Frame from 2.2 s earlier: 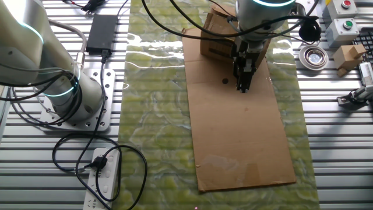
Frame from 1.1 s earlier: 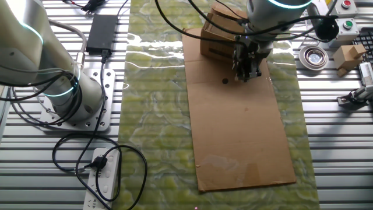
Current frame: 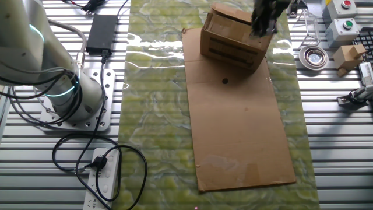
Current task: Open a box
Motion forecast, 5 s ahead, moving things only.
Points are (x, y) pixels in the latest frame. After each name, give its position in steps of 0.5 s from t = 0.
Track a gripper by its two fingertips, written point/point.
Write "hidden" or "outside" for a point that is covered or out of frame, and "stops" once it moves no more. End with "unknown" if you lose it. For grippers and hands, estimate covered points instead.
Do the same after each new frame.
gripper: (255, 36)/(255, 36) (255, 35)/(255, 35) (256, 37)/(256, 37) (256, 37)/(256, 37) (252, 31)/(252, 31) (245, 21)/(245, 21) (243, 21)/(243, 21) (242, 22)/(242, 22) (241, 24)/(241, 24) stops

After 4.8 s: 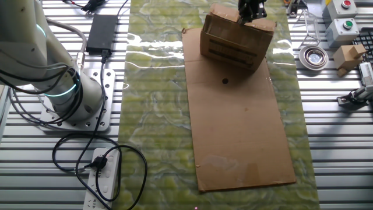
gripper: (240, 26)/(240, 26) (239, 28)/(239, 28) (238, 30)/(238, 30) (235, 33)/(235, 33) (234, 35)/(234, 35) (233, 37)/(233, 37) (233, 39)/(233, 39) (233, 42)/(233, 42) (233, 44)/(233, 44) (232, 45)/(232, 45) (233, 47)/(233, 47)

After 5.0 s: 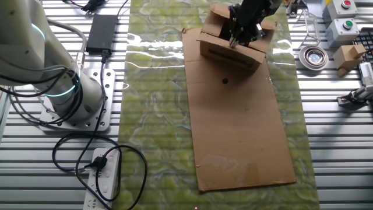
gripper: (233, 46)/(233, 46) (233, 49)/(233, 49) (232, 52)/(232, 52) (233, 50)/(233, 50) (233, 49)/(233, 49) (233, 48)/(233, 48) (234, 46)/(234, 46) (233, 41)/(235, 47) stops

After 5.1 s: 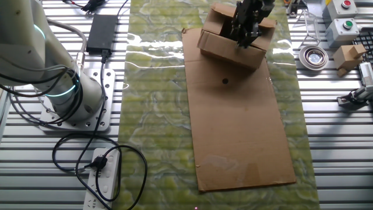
brown cardboard box: (237, 37) (234, 35) (228, 37) (230, 38) (230, 43) (230, 45) stops
gripper: (234, 39)/(237, 49) (234, 42)/(236, 47) (235, 44)/(235, 45) (238, 44)/(238, 44) (239, 47)/(239, 47) (239, 50)/(239, 50) (239, 49)/(240, 50) (238, 43)/(242, 52) (238, 41)/(243, 51) (239, 40)/(241, 45) (239, 37)/(241, 42)

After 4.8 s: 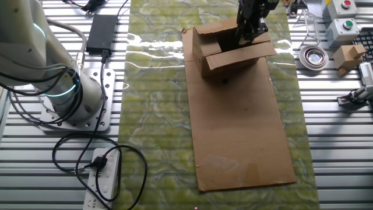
gripper: (239, 38)/(241, 43) (239, 35)/(241, 40) (238, 33)/(240, 38) (239, 31)/(240, 37) (238, 31)/(240, 36) (238, 30)/(240, 35) (238, 28)/(239, 33) (238, 25)/(238, 31) (237, 23)/(238, 28) (236, 19)/(237, 25) (236, 17)/(236, 22)

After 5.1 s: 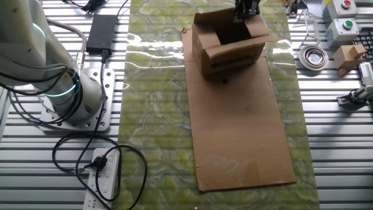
gripper: (235, 16)/(236, 21) (235, 14)/(235, 20) (235, 11)/(236, 22) (235, 11)/(236, 22) (234, 11)/(236, 22) (234, 12)/(236, 22) (233, 9)/(235, 20) (231, 7)/(233, 18) (231, 5)/(233, 16) stops

